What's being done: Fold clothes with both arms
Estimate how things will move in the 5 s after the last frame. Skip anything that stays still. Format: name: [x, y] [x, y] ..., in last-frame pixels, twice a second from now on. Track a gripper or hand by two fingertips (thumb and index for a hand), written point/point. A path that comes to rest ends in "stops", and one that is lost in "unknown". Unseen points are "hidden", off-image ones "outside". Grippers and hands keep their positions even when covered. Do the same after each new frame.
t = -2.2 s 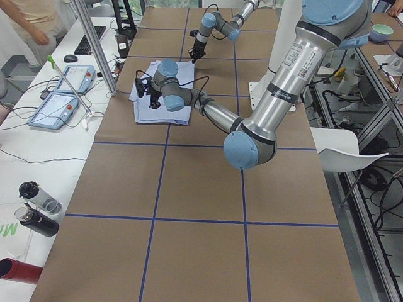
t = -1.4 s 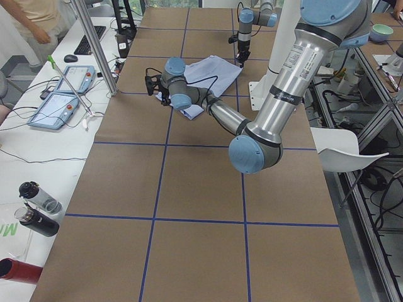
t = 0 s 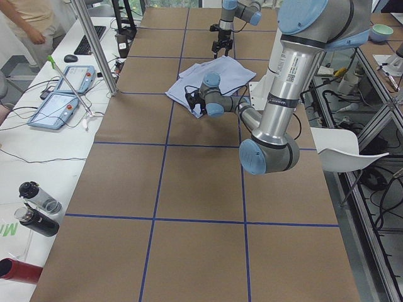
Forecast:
light blue shirt: [210, 84] [210, 84] [209, 85] [205, 88] [194, 94] [188, 98] stops
robot's left gripper: [201, 113]/[197, 103] [202, 116]/[198, 108] [200, 115]/[199, 112] [188, 116]/[188, 116] [157, 116]/[157, 116] [142, 115]/[141, 111] [142, 116]/[141, 106] [152, 115]/[150, 104] [157, 113]/[155, 102] stops
robot's right gripper: [216, 59]/[226, 57] [214, 59]/[224, 57] [214, 60]/[224, 58] [214, 60]/[224, 58] [212, 59]/[222, 57] [208, 61]/[218, 59] [213, 70]/[223, 69] [221, 76]/[232, 75] [222, 78]/[234, 78] [223, 81]/[234, 81] [223, 83]/[234, 83]

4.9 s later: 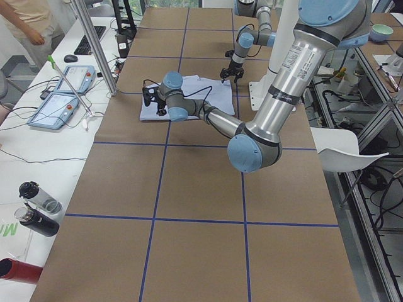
human hand on the left: [43, 39]/[42, 45] [43, 39]/[41, 45] [43, 40]/[41, 45] [44, 39]/[43, 44] [51, 33]/[50, 39] [58, 27]/[58, 33] [55, 26]/[55, 32] [43, 30]/[43, 35] [45, 28]/[47, 31] [43, 30]/[46, 32] [39, 34]/[40, 37]
human hand on the right: outside outside outside outside outside outside [64, 8]/[68, 12] [59, 15]/[62, 19] outside outside outside
robot's left gripper: [158, 113]/[156, 102] [158, 113]/[156, 102] [158, 114]/[156, 103] [159, 114]/[157, 103] [186, 109]/[182, 99] [220, 112]/[214, 103] [231, 113]/[225, 106] [232, 114]/[225, 107] [233, 114]/[225, 109] [238, 113]/[230, 109] [240, 116]/[232, 111]

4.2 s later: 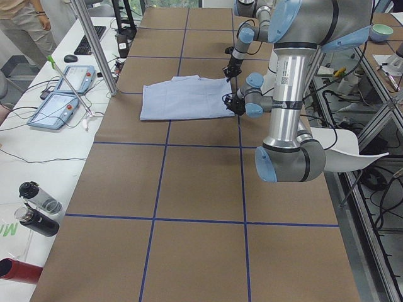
human hand on the left: [45, 27]/[49, 30] [42, 31]/[44, 34] [38, 35]/[38, 39] [34, 39]/[33, 44] outside outside outside outside outside outside outside
robot's left gripper: [234, 113]/[227, 109] [239, 114]/[231, 110] [240, 116]/[232, 112] [239, 117]/[231, 113] [238, 116]/[231, 112] [237, 115]/[231, 112] [236, 115]/[232, 113] [233, 113]/[233, 113] [232, 106]/[232, 106] [226, 99]/[226, 99] [216, 91]/[216, 91]
robot's right gripper: [228, 82]/[228, 82] [228, 82]/[228, 82] [228, 82]/[228, 82] [228, 81]/[228, 81] [228, 81]/[228, 81] [228, 81]/[228, 81] [228, 80]/[228, 80] [228, 80]/[228, 80] [227, 79]/[228, 79] [220, 73]/[221, 73] [208, 66]/[209, 66]

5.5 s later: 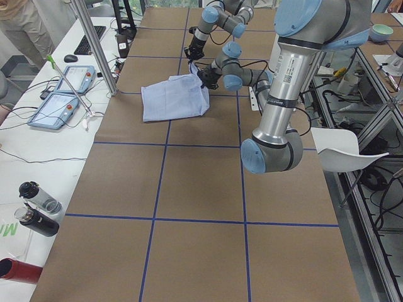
light blue shirt: [176, 98] [171, 98] [166, 99] [159, 100] [153, 101] [151, 99] stops
human hand on the left: outside outside outside outside outside outside outside outside outside [44, 16]/[46, 23] [26, 40]/[25, 46]
robot's left gripper: [202, 87]/[202, 87] [182, 91]/[182, 90] [166, 94]/[166, 94] [151, 100]/[151, 100] [141, 96]/[140, 96] [136, 99]/[136, 99] [134, 105]/[134, 104] [136, 106]/[130, 97] [154, 101]/[150, 91] [167, 117]/[170, 107] [166, 148]/[174, 139]
robot's right gripper: [190, 64]/[190, 65] [167, 66]/[167, 66] [155, 71]/[156, 71] [152, 75]/[153, 75] [146, 71]/[147, 71] [145, 73]/[145, 73] [140, 73]/[144, 74] [135, 70]/[147, 72] [153, 60]/[165, 60] [174, 39]/[182, 36] [193, 22]/[194, 17]

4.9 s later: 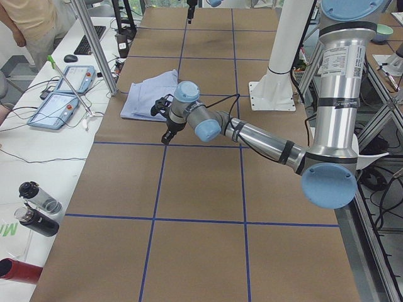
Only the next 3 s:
human hand on the left: [25, 40]/[23, 47] [34, 39]/[34, 46] [43, 38]/[44, 45] [43, 39]/[44, 47] [42, 38]/[43, 46] [39, 37]/[41, 45] [37, 35]/[39, 44]
human hand on the right: outside outside [68, 21]/[71, 25] [68, 22]/[71, 27] [74, 23]/[78, 26] [84, 24]/[89, 26] [95, 24]/[100, 25]
robot's left gripper: [166, 143]/[174, 133] [166, 165]/[176, 155] [168, 175]/[181, 160] [169, 187]/[180, 170] [174, 189]/[184, 171] [174, 193]/[183, 174] [174, 193]/[183, 173]
robot's right gripper: [189, 25]/[192, 20] [203, 15]/[202, 9] [205, 13]/[204, 8] [206, 13]/[205, 8] [207, 13]/[207, 8] [207, 11]/[207, 7] [206, 9]/[206, 5]

